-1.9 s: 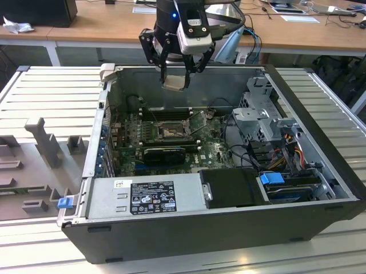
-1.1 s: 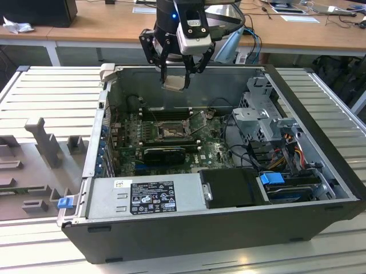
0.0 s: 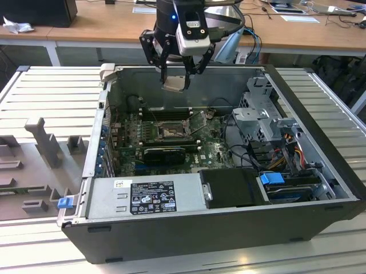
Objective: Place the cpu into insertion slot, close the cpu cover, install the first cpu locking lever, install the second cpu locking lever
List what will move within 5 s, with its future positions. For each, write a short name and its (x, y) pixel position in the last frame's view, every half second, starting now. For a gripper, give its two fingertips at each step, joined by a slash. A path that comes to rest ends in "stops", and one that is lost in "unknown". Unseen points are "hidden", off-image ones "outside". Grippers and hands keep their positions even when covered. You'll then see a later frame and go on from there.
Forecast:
silver square CPU: (174, 84) (174, 84) (174, 85) (174, 85) (174, 85) (174, 85) (175, 86) (175, 87) (175, 88) stops
gripper: (185, 87)/(165, 83) (185, 88)/(166, 83) (185, 88)/(166, 84) (185, 88)/(166, 84) (185, 89)/(166, 84) (185, 89)/(166, 84) (185, 89)/(166, 85) (185, 90)/(166, 85) (186, 92)/(168, 85) (186, 93)/(169, 85) (186, 95)/(169, 87)

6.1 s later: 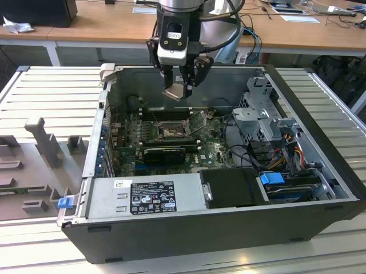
silver square CPU: (176, 92) (176, 92) (176, 93) (176, 93) (177, 94) (177, 94) (177, 96) (178, 97) (178, 100) stops
gripper: (186, 97)/(170, 89) (186, 97)/(170, 89) (186, 98)/(170, 89) (186, 98)/(171, 90) (186, 99)/(171, 90) (185, 100)/(172, 91) (185, 102)/(173, 91) (185, 104)/(174, 93) (184, 106)/(174, 95) (184, 107)/(176, 96) (183, 109)/(177, 97)

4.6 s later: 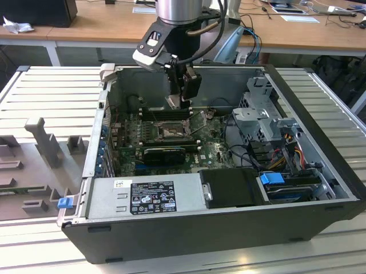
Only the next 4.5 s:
silver square CPU: (178, 101) (178, 102) (178, 103) (178, 104) (178, 108) (178, 112) (178, 115) (177, 117) (176, 118) (174, 119)
gripper: (184, 108)/(176, 96) (183, 109)/(177, 97) (182, 110)/(178, 98) (182, 112)/(178, 99) (181, 116)/(178, 103) (181, 119)/(178, 107) (180, 123)/(178, 111) (180, 125)/(178, 113) (179, 123)/(177, 112) (177, 126)/(175, 115)

